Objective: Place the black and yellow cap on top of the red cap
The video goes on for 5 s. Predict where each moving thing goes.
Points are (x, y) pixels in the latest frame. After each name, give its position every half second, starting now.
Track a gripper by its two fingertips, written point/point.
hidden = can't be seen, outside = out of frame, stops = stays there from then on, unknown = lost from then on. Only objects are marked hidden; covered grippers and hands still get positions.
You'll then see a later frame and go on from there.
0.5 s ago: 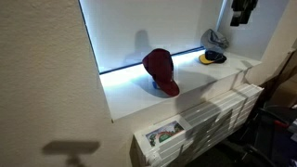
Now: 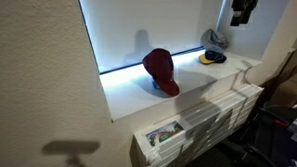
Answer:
gripper: (242, 23)/(234, 25) (242, 23)/(234, 25) (242, 23)/(234, 25) (242, 23)/(234, 25) (234, 16)/(226, 17) outside (231, 3)/(215, 3) (232, 5)/(215, 3) (242, 23)/(227, 20) (241, 24)/(226, 21) (229, 42)/(215, 40)

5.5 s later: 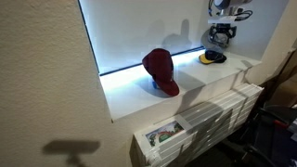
black and yellow cap: (213, 58) (213, 58) (213, 58) (213, 58) (213, 58) (213, 58) (213, 58) (216, 58) (220, 55) (214, 45) (199, 23)
gripper: (227, 43)/(213, 42) (232, 49)/(222, 45) (238, 51)/(227, 47) (232, 55)/(221, 52) (228, 56)/(216, 54) (226, 58)/(214, 56) (227, 63)/(216, 61) (226, 63)/(219, 61) (234, 60)/(231, 60) (226, 42)/(226, 42) (213, 14)/(212, 14)

